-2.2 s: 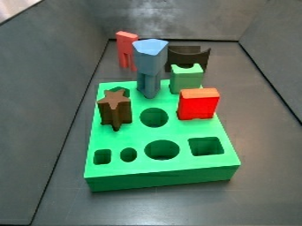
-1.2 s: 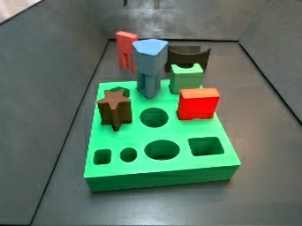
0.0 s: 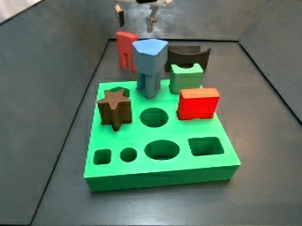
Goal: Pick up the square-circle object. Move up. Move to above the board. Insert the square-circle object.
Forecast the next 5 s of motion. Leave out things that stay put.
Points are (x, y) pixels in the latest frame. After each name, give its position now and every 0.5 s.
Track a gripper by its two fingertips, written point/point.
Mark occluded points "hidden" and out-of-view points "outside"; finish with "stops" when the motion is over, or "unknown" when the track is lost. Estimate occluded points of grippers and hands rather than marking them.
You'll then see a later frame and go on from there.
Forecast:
red two-pronged square-circle peg: (127, 50) (127, 50) (127, 50) (127, 50) (125, 50) (125, 48) (125, 48) (123, 39) (123, 26) (122, 10) hidden
gripper: (150, 31)/(125, 27) (149, 40)/(124, 35) (146, 47)/(123, 42) (142, 49)/(120, 42) (138, 51)/(117, 44) (134, 48)/(124, 45) (132, 49)/(123, 45) (133, 40)/(123, 37) (131, 25)/(121, 22) (130, 1)/outside outside

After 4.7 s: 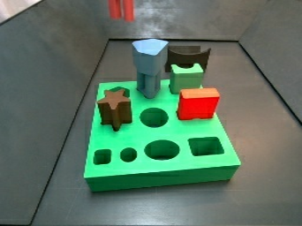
red two-pronged square-circle peg: (121, 4) hidden hidden hidden hidden hidden (140, 2) (135, 17) (124, 44) (113, 77) (109, 81)
gripper: outside outside outside outside outside outside outside outside (145, 38)/(111, 40) (134, 73)/(101, 77) (130, 78)/(97, 80)

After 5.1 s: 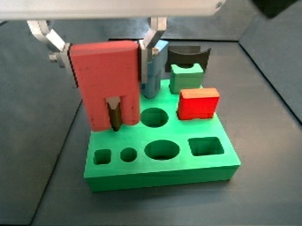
red two-pronged square-circle peg: (108, 82) (105, 101) (110, 117) (114, 120) (115, 126) (114, 128) (115, 126) (113, 126) (112, 126) (110, 130) (110, 139)
gripper: (129, 79)/(96, 82) (126, 99)/(94, 101) (131, 114)/(100, 116) (136, 115)/(107, 117) (132, 125)/(104, 126) (131, 127)/(103, 128) (132, 124)/(104, 124) (131, 124)/(104, 123) (130, 125)/(102, 123) (126, 132)/(99, 130) (127, 143)/(102, 141)

